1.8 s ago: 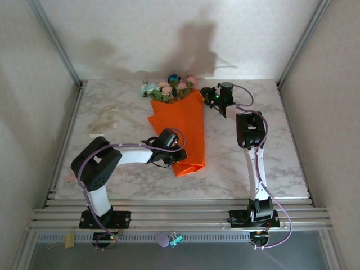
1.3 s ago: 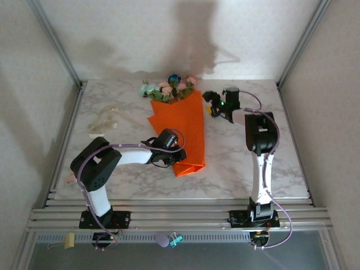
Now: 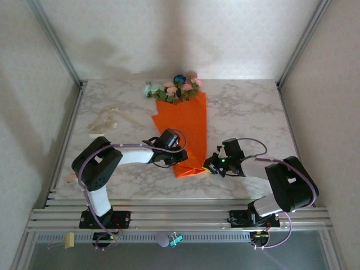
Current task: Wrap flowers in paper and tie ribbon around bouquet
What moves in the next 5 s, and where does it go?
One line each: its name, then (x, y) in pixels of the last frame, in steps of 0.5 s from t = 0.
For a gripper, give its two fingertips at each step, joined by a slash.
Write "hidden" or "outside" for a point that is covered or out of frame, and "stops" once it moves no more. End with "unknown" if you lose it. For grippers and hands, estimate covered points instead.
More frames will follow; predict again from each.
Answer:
cream ribbon: (110, 120) (109, 124) (108, 127) (110, 127) (112, 126) (122, 123) (143, 125) (164, 135) (170, 139) stops
robot's left gripper: (183, 160)/(186, 158) (183, 160)/(188, 157) (139, 118)/(147, 109) (120, 114)/(127, 107) (124, 116)/(128, 112) (137, 113)/(137, 113) (201, 121)/(201, 121) (259, 141)/(262, 137) (215, 123)/(222, 111) (145, 130)/(147, 118) (137, 143)/(138, 132)
robot's right gripper: (202, 167)/(203, 167) (203, 169)/(205, 171) (212, 158)/(219, 163) (208, 140)/(217, 144) (211, 144)/(220, 147) (207, 143)/(216, 147) (204, 123)/(213, 131) (255, 132)/(265, 143) (238, 142)/(248, 152) (181, 135)/(189, 146) (172, 132)/(176, 142)

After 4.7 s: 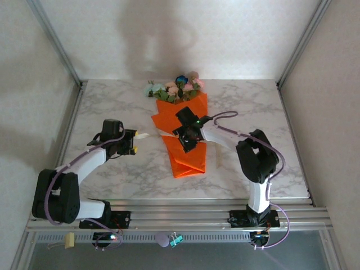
cream ribbon: (169, 139) (169, 139) (172, 143) (180, 155) (184, 162) (185, 164) (185, 164) (185, 164) (180, 167) (174, 169) (169, 172)
robot's left gripper: (136, 146)/(136, 135) (138, 141)/(138, 130) (138, 142)/(140, 129) (144, 151)/(147, 138) (156, 160)/(160, 148) (156, 162)/(156, 161) (161, 167)/(165, 158) (168, 165)/(168, 165) (163, 180)/(163, 180) stops
robot's right gripper: (177, 137)/(183, 148) (174, 135)/(176, 139) (184, 133)/(184, 133) (231, 171)/(231, 171) (240, 174)/(240, 174) (238, 176)/(238, 177) (236, 179)/(236, 179) (237, 178)/(237, 178) (222, 172)/(231, 175) (176, 172)/(185, 173) (172, 173)/(180, 176)

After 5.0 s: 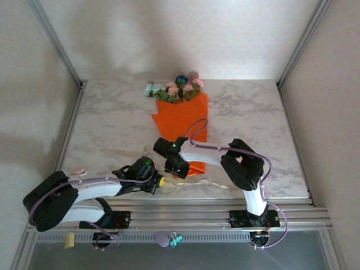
cream ribbon: (169, 172) (169, 171) (170, 169) (172, 159) (172, 157) (172, 157) (172, 157) (177, 148) (181, 139) (180, 136) (180, 136)
robot's left gripper: (162, 179)/(162, 179) (163, 179)/(163, 179) (166, 170)/(166, 170) (161, 140)/(161, 140) (158, 144)/(158, 144) (158, 144)/(158, 144) (157, 145)/(157, 145) (154, 144)/(154, 144) (154, 127)/(154, 127) (142, 128)/(146, 115) (112, 134)/(117, 122)
robot's right gripper: (172, 173)/(180, 176) (175, 174)/(176, 175) (171, 165)/(171, 165) (169, 165)/(170, 165) (164, 165)/(178, 170) (208, 182)/(217, 194) (209, 175)/(212, 188) (210, 168)/(210, 169) (213, 132)/(213, 132) (219, 126)/(224, 135) (241, 133)/(249, 143)

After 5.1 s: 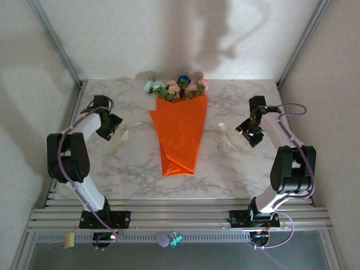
cream ribbon: (180, 136) (180, 136) (180, 136) (177, 132) (174, 129) (175, 127) (191, 127) (199, 132) (200, 136) (199, 138) (197, 142)
robot's left gripper: (111, 135)/(118, 124) (112, 152)/(124, 145) (123, 143)/(124, 143) (116, 129)/(116, 129) (99, 110)/(99, 110) (94, 108)/(94, 108) (155, 94)/(155, 94) (225, 113)/(225, 112) (217, 118)/(222, 111) (175, 128)/(181, 120) (174, 136)/(177, 131)
robot's right gripper: (241, 134)/(249, 143) (235, 139)/(245, 147) (231, 141)/(240, 148) (234, 140)/(243, 147) (227, 126)/(234, 132) (233, 135)/(234, 135) (235, 140)/(235, 140) (228, 138)/(228, 139) (222, 152)/(222, 152) (220, 160)/(221, 160) (206, 170)/(206, 170)

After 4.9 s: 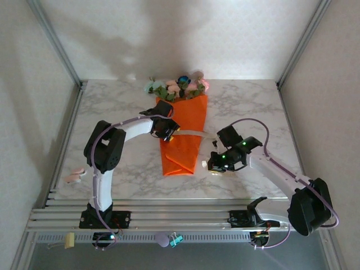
cream ribbon: (198, 141) (192, 142) (186, 136) (187, 130) (189, 129) (191, 128) (190, 130) (190, 134) (191, 136) (192, 138) (193, 138)
robot's left gripper: (173, 137)/(178, 130) (176, 134)/(178, 131) (167, 133)/(171, 126) (162, 131)/(166, 123) (165, 136)/(173, 131) (167, 129)/(175, 123) (165, 131)/(170, 126) (167, 132)/(167, 132) (169, 129)/(169, 129) (170, 127)/(170, 127) (171, 126)/(171, 126)
robot's right gripper: (209, 169)/(210, 169) (180, 147)/(180, 147) (176, 119)/(176, 119) (178, 108)/(178, 109) (191, 110)/(191, 110) (202, 106)/(202, 106) (189, 104)/(189, 104) (185, 117)/(185, 117) (174, 126)/(174, 126) (175, 129)/(181, 132) (185, 120)/(185, 121)

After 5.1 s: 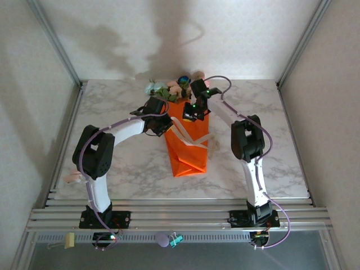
robot's left gripper: (171, 126)/(171, 126) (172, 125)/(172, 125) (173, 125)/(173, 125) (173, 124)/(174, 124) (173, 126)/(174, 125) (173, 128)/(175, 126) (168, 124)/(175, 119) (168, 135)/(174, 133) (168, 134)/(175, 132) (170, 135)/(173, 135) (169, 135)/(169, 135)
robot's right gripper: (184, 119)/(185, 120) (180, 135)/(180, 135) (186, 129)/(190, 130) (207, 135)/(212, 140) (204, 137)/(208, 143) (205, 136)/(206, 136) (201, 128)/(201, 128) stops

